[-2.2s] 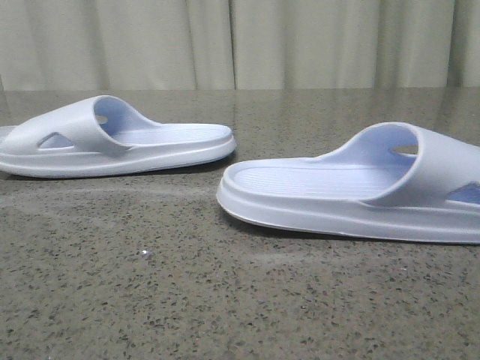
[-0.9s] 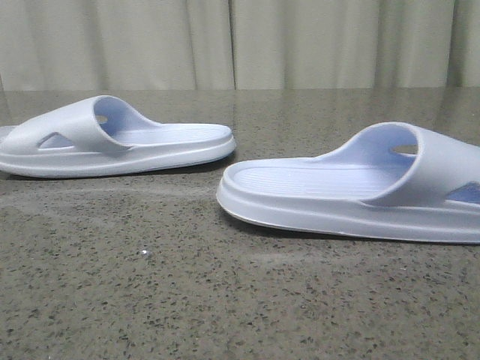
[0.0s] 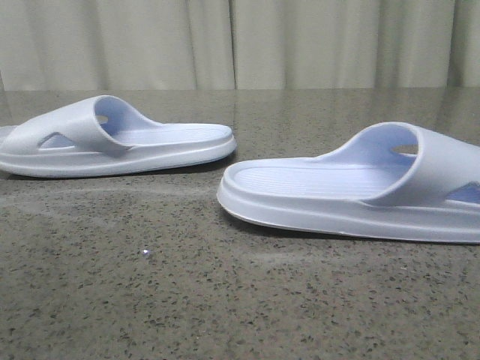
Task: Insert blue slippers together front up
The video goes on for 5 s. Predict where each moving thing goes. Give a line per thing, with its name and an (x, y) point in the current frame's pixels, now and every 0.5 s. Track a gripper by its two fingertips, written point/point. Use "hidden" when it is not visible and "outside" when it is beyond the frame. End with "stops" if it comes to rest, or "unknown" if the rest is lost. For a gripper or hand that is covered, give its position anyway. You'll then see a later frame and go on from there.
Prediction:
light blue slipper: (114, 142) (114, 142) (114, 142) (114, 142) (114, 142) (114, 142) (114, 142) (114, 142) (114, 142) (108, 139) (103, 102)
light blue slipper: (366, 189) (366, 189) (366, 189) (366, 189) (366, 189) (364, 189) (361, 190) (361, 191) (361, 191) (366, 174) (360, 82)

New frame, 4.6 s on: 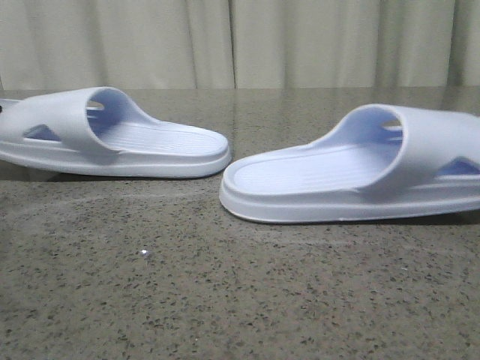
light blue slipper: (107, 138) (102, 92) (114, 59) (122, 55) (123, 65) (120, 64) (124, 55) (123, 75) (120, 115) (126, 136) (127, 144)
light blue slipper: (367, 169) (358, 60) (333, 23) (293, 27) (251, 44) (234, 49) (235, 39) (237, 69) (231, 104) (231, 103) (227, 106)
left gripper: outside outside outside outside (33, 6)/(9, 26) (30, 4)/(7, 26) (25, 3)/(5, 27) (17, 25)/(2, 53) (24, 60)/(5, 85) outside outside
right gripper: outside outside outside outside (345, 40)/(368, 59) (321, 50)/(344, 66) (323, 39)/(344, 61) (390, 16)/(403, 39) (439, 10)/(446, 29) (440, 13)/(447, 31) outside

